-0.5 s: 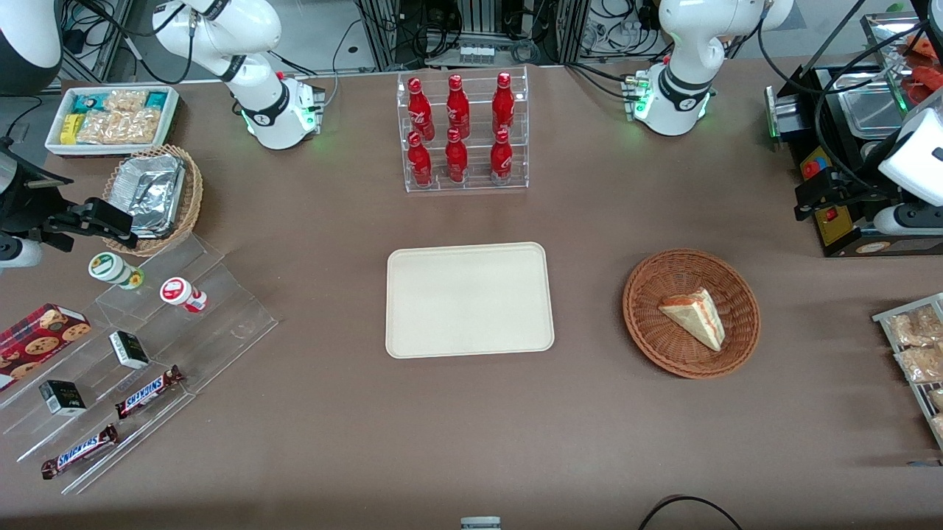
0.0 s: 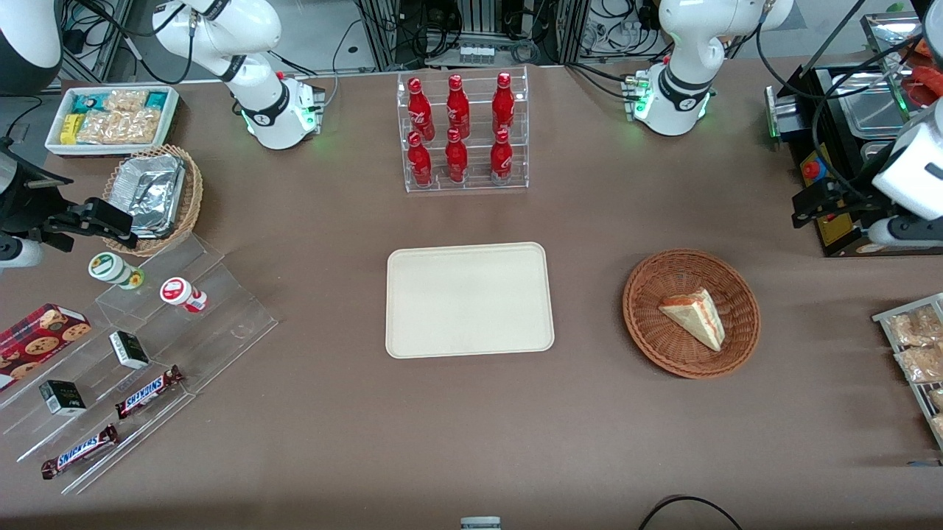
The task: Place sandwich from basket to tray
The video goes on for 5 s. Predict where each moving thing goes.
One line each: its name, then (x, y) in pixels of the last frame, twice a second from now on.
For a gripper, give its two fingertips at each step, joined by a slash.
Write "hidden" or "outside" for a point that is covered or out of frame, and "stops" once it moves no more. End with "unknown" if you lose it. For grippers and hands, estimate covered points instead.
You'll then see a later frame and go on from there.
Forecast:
triangular sandwich: (695, 317) (695, 317) (695, 317) (695, 317) (695, 317) (695, 317) (695, 317) (697, 319) (693, 310) (616, 313) (530, 298)
gripper: (796, 222)/(859, 221) (763, 271)/(818, 267) (732, 300)/(777, 289) (705, 309)/(738, 287) (694, 309)/(722, 283) (687, 310)/(714, 284) (683, 318)/(709, 293) (687, 315)/(700, 303) (696, 298)/(706, 291) (604, 289)/(616, 285) (519, 273)/(531, 271)

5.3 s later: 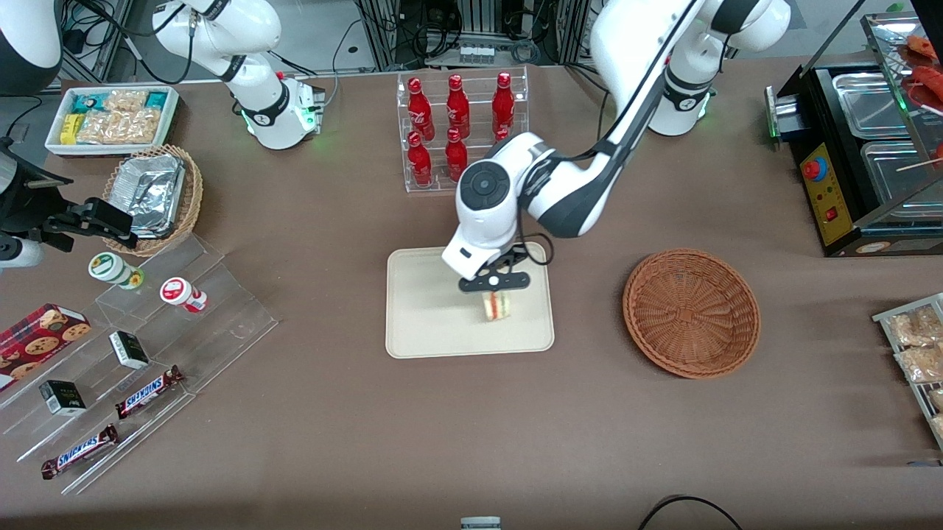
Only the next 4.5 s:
triangular sandwich: (494, 292) (463, 289) stops
gripper: (489, 270)/(496, 270) (461, 272)/(467, 272) (460, 273)/(466, 272) (454, 274)/(474, 274) (443, 275)/(484, 273) (525, 274)/(573, 262) (646, 239)/(701, 229) (748, 213)/(807, 207) (775, 215)/(835, 209) (790, 226)/(852, 219)

